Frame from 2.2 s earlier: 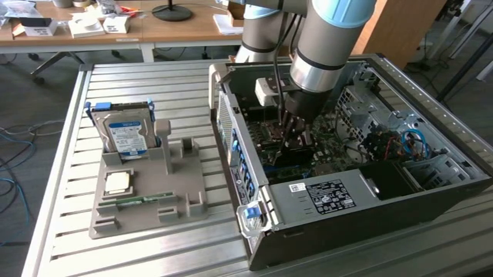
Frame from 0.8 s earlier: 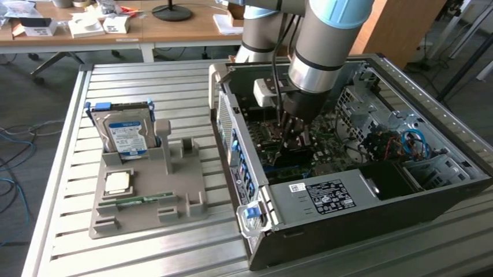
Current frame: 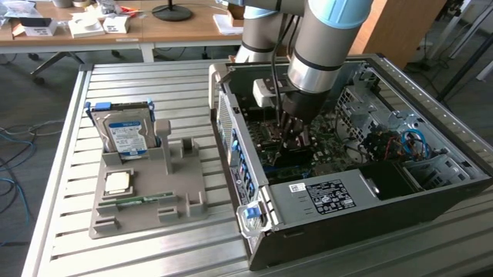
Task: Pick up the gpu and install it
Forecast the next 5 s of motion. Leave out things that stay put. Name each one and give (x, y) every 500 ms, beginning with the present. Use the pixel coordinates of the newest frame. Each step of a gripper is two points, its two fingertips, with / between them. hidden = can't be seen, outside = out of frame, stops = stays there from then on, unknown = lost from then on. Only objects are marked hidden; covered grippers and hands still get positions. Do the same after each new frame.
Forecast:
gripper: (283, 149)/(283, 149) (283, 147)/(283, 147) (285, 143)/(285, 143) (286, 138)/(286, 138) (287, 136)/(287, 136) (288, 134)/(288, 134) (288, 134)/(288, 134) (290, 133)/(291, 133) (294, 133)/(294, 133) stops

